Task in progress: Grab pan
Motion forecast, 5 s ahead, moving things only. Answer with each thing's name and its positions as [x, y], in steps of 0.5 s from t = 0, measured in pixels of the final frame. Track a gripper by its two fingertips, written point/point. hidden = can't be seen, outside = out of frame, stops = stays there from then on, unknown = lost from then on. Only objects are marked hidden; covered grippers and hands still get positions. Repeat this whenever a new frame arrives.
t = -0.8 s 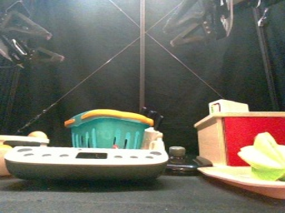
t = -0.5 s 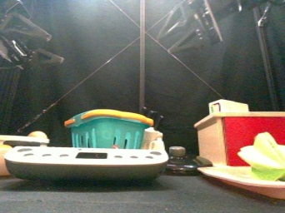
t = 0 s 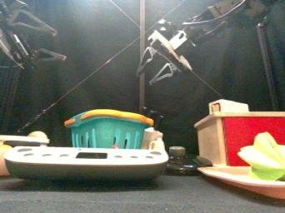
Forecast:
peach toy pan: [3, 160] [3, 160] [3, 160] [3, 160] [3, 160] [3, 160] [3, 160] [3, 160] [3, 160] [3, 160] [9, 153]
left gripper: [56, 34]/[65, 58] [53, 48]/[62, 69] [48, 67]/[52, 80] [44, 86]/[43, 90] [39, 93]/[39, 97] [31, 85]/[42, 97] [24, 92]/[43, 107] [19, 122]/[40, 130] [16, 142]/[38, 146] [16, 151]/[37, 150] [21, 145]/[34, 143]
right gripper: [138, 75]/[150, 84] [133, 89]/[146, 97] [112, 90]/[127, 100] [91, 90]/[108, 104] [70, 96]/[90, 111] [50, 109]/[74, 123] [54, 108]/[79, 121] [90, 88]/[111, 100] [113, 77]/[131, 90] [117, 82]/[134, 93] [124, 88]/[142, 100]

